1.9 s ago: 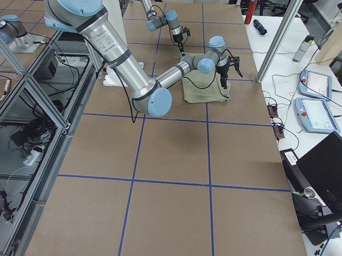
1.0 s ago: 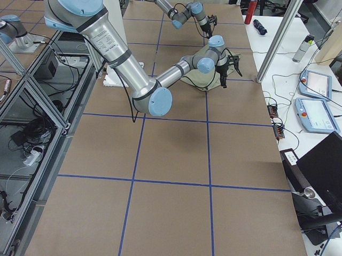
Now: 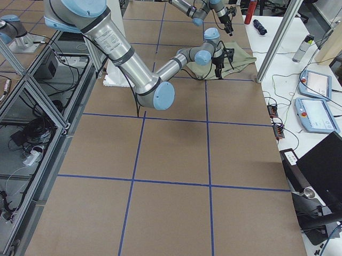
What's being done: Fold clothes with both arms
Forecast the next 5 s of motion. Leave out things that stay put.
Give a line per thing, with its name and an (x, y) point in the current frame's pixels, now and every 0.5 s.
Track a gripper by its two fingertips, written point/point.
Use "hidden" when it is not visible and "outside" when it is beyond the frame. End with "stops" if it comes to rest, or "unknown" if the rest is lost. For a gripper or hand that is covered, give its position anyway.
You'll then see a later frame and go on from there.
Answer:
olive green shirt: (221, 61) (221, 61) (221, 61) (221, 61) (221, 61) (221, 61) (220, 62) (219, 64) (218, 66) (214, 70) (206, 75)
robot's left gripper: (232, 33)/(231, 37) (222, 27)/(221, 32) (221, 27)/(220, 31) stops
robot's right gripper: (222, 69)/(220, 79) (224, 61)/(220, 70) (221, 67)/(219, 75) (219, 72)/(219, 78) (218, 73)/(217, 79) (218, 74)/(217, 79) (217, 75)/(217, 79) (217, 77)/(217, 77) (211, 77)/(211, 77) (194, 83)/(194, 83) (177, 89)/(177, 89)

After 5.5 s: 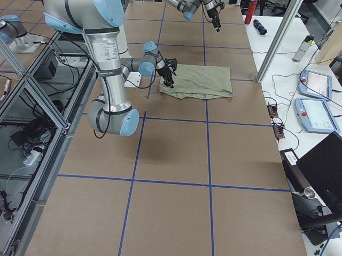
robot's left gripper: (219, 29)/(218, 33) (218, 30)/(217, 34) (218, 30)/(217, 34) (218, 31)/(217, 34) (218, 31)/(216, 35) (218, 31)/(216, 35) (217, 31)/(216, 35) (217, 32)/(216, 36) (217, 32)/(216, 36) (213, 36)/(212, 38) (191, 49)/(192, 50)
robot's right gripper: (173, 84)/(172, 88) (165, 77)/(166, 85) (162, 80)/(164, 87) (162, 83)/(164, 90) (161, 86)/(163, 91) (161, 88)/(162, 90) (163, 89)/(163, 89) (157, 95)/(157, 95) (153, 92)/(152, 95) (162, 74)/(159, 85) (169, 72)/(164, 84)

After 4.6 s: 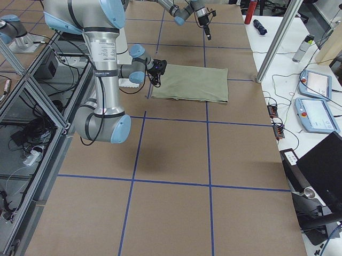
robot's left gripper: (211, 38)/(211, 40) (187, 51)/(189, 52) (168, 60)/(171, 62) (165, 64)/(167, 65) (163, 65)/(165, 66) stops
robot's right gripper: (163, 73)/(160, 85) (170, 73)/(165, 84) (176, 73)/(170, 84) stops

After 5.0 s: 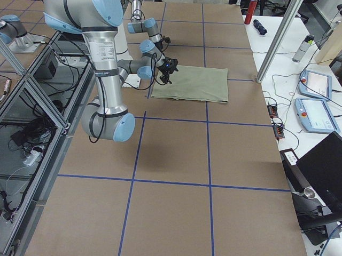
olive green shirt: (192, 83) (192, 83) (192, 83) (192, 83) (192, 83) (192, 83) (192, 83) (188, 81) (184, 78) (180, 75) (179, 77)
robot's left gripper: (163, 66)/(165, 67) (164, 67)/(164, 67) (164, 66)/(164, 67) (164, 66)/(164, 66) (164, 66)/(164, 66) (164, 66)/(164, 66) (164, 66)/(164, 66) (164, 66)/(164, 66) (163, 63)/(164, 63) (158, 45)/(158, 45) (156, 42)/(156, 42)
robot's right gripper: (177, 72)/(171, 83) (177, 73)/(171, 84) (171, 78)/(164, 88) (164, 81)/(157, 90) (162, 83)/(155, 91) (162, 84)/(155, 92) (161, 86)/(157, 91) (161, 87)/(158, 90) (160, 83)/(160, 84) (153, 65)/(152, 66) (153, 60)/(153, 61)

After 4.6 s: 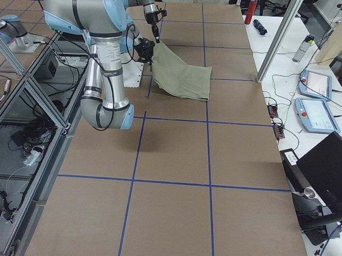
olive green shirt: (179, 75) (179, 77) (179, 79) (180, 79) (182, 79) stops
robot's left gripper: (157, 42)/(157, 42) (158, 44)/(158, 44) (172, 55)/(172, 55) (186, 58)/(186, 58) (191, 61)/(192, 61) (193, 62)/(193, 62) (193, 60)/(193, 62) (194, 52)/(194, 57) stops
robot's right gripper: (151, 63)/(151, 63) (155, 61)/(155, 62) (173, 71)/(172, 72) (182, 77)/(181, 78) (187, 79)/(187, 80) (190, 81)/(190, 82) (191, 82)/(190, 84) (188, 72)/(183, 81) (180, 75)/(179, 82) (183, 78)/(183, 85) (197, 81)/(197, 88)

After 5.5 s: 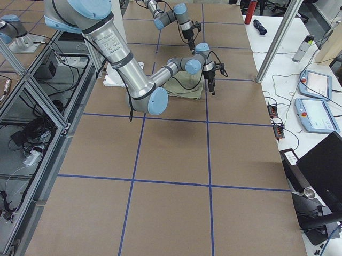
robot's left gripper: (194, 50)/(193, 55) (190, 58)/(190, 64) (191, 62)/(191, 68) (199, 61)/(199, 67) (208, 56)/(209, 63) (211, 41)/(210, 48) (212, 17)/(210, 24) outside outside outside outside
robot's right gripper: (214, 86)/(214, 94) (213, 79)/(213, 87) (212, 79)/(213, 88) (212, 79)/(212, 88) (212, 80)/(212, 89) (215, 87)/(216, 97) (222, 111)/(227, 122) (214, 147)/(221, 164) (190, 173)/(192, 192) (186, 173)/(188, 193) (187, 173)/(188, 193)

